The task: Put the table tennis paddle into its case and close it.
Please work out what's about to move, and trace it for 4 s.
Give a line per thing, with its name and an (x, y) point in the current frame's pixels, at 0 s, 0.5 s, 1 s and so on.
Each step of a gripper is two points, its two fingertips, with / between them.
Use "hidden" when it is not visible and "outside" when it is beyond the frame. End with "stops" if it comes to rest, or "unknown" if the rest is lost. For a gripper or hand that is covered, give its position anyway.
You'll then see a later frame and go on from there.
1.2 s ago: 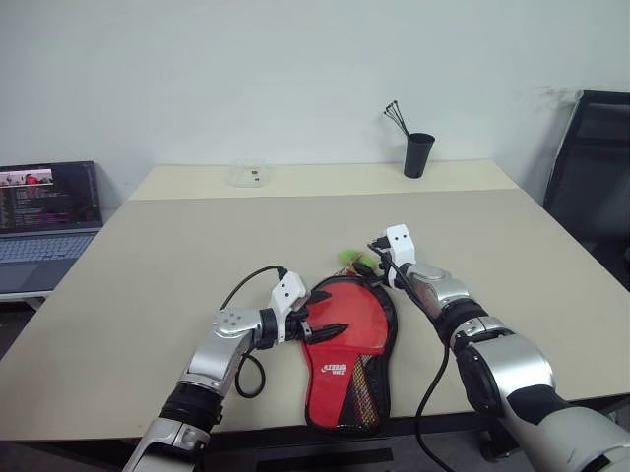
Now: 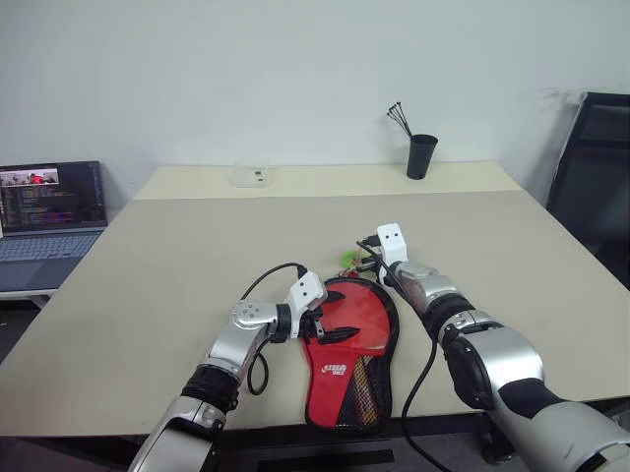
green plush zipper charm: (355, 260) (401, 265) (426, 311) (436, 369) (432, 407) (428, 442) (389, 450) (384, 443) (392, 442)
red and black paddle case: (351, 352) (357, 351) stops
left gripper: (345, 296)/(360, 329) (352, 296)/(365, 330) (357, 294)/(369, 328) (361, 291)/(375, 326) (363, 290)/(377, 325) (365, 290)/(378, 325) (363, 290)/(378, 324) (300, 291)/(319, 322) (271, 287)/(293, 316)
right gripper: (360, 260)/(355, 268) (405, 256)/(403, 274) (432, 308)/(429, 315) (442, 366)/(437, 375) (445, 406)/(436, 417) (445, 441)/(434, 451) (436, 380)/(432, 424) (412, 295)/(402, 325) (408, 261)/(395, 284)

